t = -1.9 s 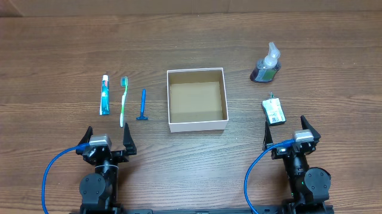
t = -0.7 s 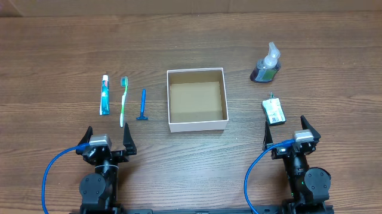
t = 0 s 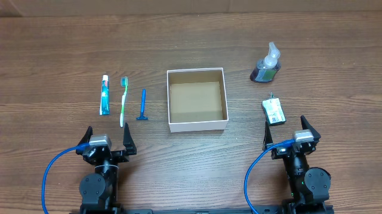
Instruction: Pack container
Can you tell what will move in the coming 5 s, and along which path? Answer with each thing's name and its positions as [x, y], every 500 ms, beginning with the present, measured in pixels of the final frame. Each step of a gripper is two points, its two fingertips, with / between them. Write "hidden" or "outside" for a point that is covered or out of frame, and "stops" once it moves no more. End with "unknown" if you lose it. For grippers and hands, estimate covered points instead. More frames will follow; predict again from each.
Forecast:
blue razor: [143, 105] [143, 105] [143, 105] [143, 105] [143, 105] [143, 105] [143, 105] [143, 105] [139, 95] [148, 73] [178, 85]
robot's left gripper: [93, 126]/[125, 124] [115, 123]/[143, 127] [92, 115]/[128, 114] [116, 101]/[140, 98] [138, 105]/[156, 104] [137, 103]/[150, 102] [140, 103]/[149, 103] [143, 103]/[145, 103] [140, 94]/[141, 94] [152, 69]/[152, 69] [190, 82]/[191, 82]

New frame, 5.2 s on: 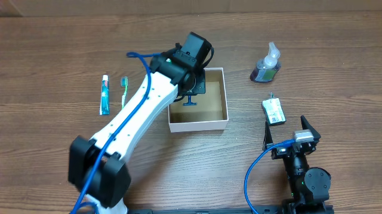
blue razor: [190, 89] [185, 97] [179, 105] stops
robot's left gripper: [191, 87]/[192, 87] [188, 96]/[189, 96] [177, 96]/[181, 95] [177, 93]/[188, 93] [137, 66]/[166, 63] [107, 81]/[135, 76] [114, 94]/[138, 89] [116, 99]/[137, 94] [120, 102]/[137, 98] [126, 100]/[131, 99] [126, 102]/[128, 102]

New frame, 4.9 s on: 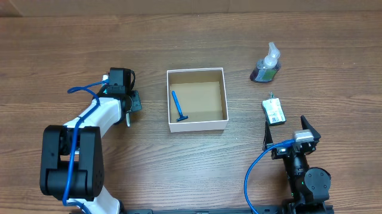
green and white toothbrush: [127, 101] [119, 81] [154, 79] [183, 95] [183, 99] hidden hidden [184, 102] stops
robot's left gripper: [126, 103]/[129, 102] [118, 83]/[118, 82] [160, 82]/[161, 82] [183, 100]/[185, 100] [184, 98]/[187, 98] [179, 90]/[186, 90] [88, 94]/[121, 84] [88, 99]/[117, 94] [97, 96]/[124, 94] [105, 94]/[115, 93] [106, 94]/[110, 93]

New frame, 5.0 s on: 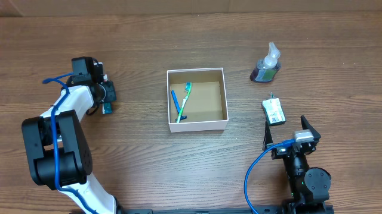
teal toothpaste tube: [106, 95] [126, 92] [155, 70] [186, 87] [189, 100] [199, 105] stops
robot's left gripper: [106, 94]/[110, 93] [127, 89]/[128, 89] [158, 69]/[160, 69] [185, 86]/[188, 86] [181, 96]/[191, 94] [157, 73]/[178, 68] [92, 76]/[126, 63] stops
robot's right gripper: [267, 122]/[301, 117] [267, 122]/[301, 117] [267, 122]/[301, 117] [267, 122]/[301, 117] [267, 122]/[301, 117] [267, 122]/[301, 117] [267, 122]/[301, 117] [267, 122]/[301, 117] [267, 122]/[301, 117] [263, 122]/[298, 111] [280, 113]/[316, 102]

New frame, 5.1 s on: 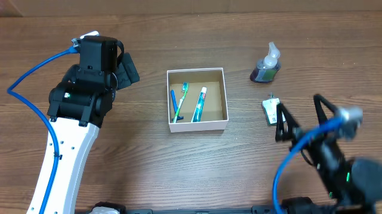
soap pump bottle: [267, 65] [267, 65] [267, 65] [267, 65] [267, 65] [267, 65] [267, 65] [266, 67] [264, 69] [249, 69] [223, 76]
robot's right gripper: [279, 100]/[314, 93] [264, 46]/[296, 48] [260, 46]/[292, 42] [265, 51]/[292, 48] [264, 51]/[286, 49] [264, 48]/[279, 46] [266, 50]/[275, 49] [268, 49]/[273, 49] [271, 47]/[277, 46] [243, 52]/[249, 50] [220, 61]/[226, 59]

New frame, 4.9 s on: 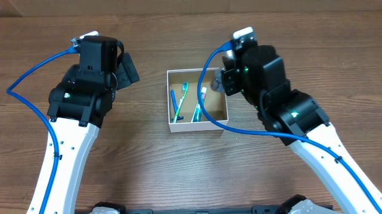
teal toothpaste tube: [199, 105] [199, 105] [198, 105] [198, 105] [196, 105] [193, 104] stops
soap pump bottle: [226, 75] [211, 82] [206, 86] [205, 85] [210, 83] [208, 89] [211, 101] stops
robot's right gripper: [225, 59]/[231, 56] [206, 64]/[212, 62] [200, 71]/[205, 69] [198, 67]/[203, 65] [209, 62]/[214, 61] [204, 63]/[225, 58] [205, 65]/[227, 59] [213, 77]/[233, 72] [230, 103]/[253, 98] [211, 127]/[230, 117] [210, 123]/[226, 113]

